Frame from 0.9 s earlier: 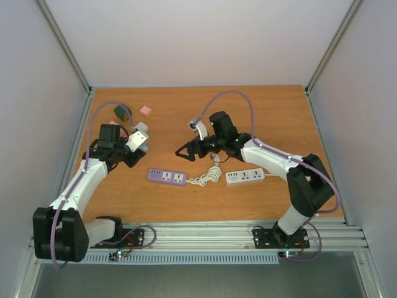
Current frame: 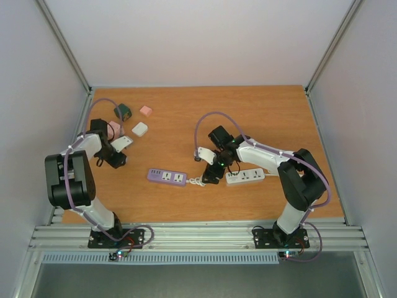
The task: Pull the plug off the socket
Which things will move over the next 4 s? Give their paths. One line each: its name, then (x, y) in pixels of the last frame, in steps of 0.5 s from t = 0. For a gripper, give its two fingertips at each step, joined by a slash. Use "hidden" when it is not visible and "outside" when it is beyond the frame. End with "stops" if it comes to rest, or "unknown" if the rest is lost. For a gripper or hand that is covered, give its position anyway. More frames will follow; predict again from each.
purple power strip: (167, 177) (167, 177) (167, 172) (188, 157) (213, 144) (237, 140) (251, 140) (254, 140) (254, 140)
robot's left gripper: (118, 158)/(124, 163) (115, 154)/(129, 166) (115, 135)/(132, 149) (119, 133)/(136, 146) (119, 135)/(137, 148) (120, 135)/(138, 147) (118, 132)/(137, 143) (110, 119)/(132, 125) (109, 122)/(131, 126)
robot's right gripper: (205, 181)/(204, 163) (208, 182)/(204, 165) (207, 172)/(206, 163) (224, 157)/(224, 148) (250, 150)/(250, 142) (279, 152)/(280, 144) (290, 158)/(293, 143) (279, 128)/(287, 107) (229, 129)/(239, 112)

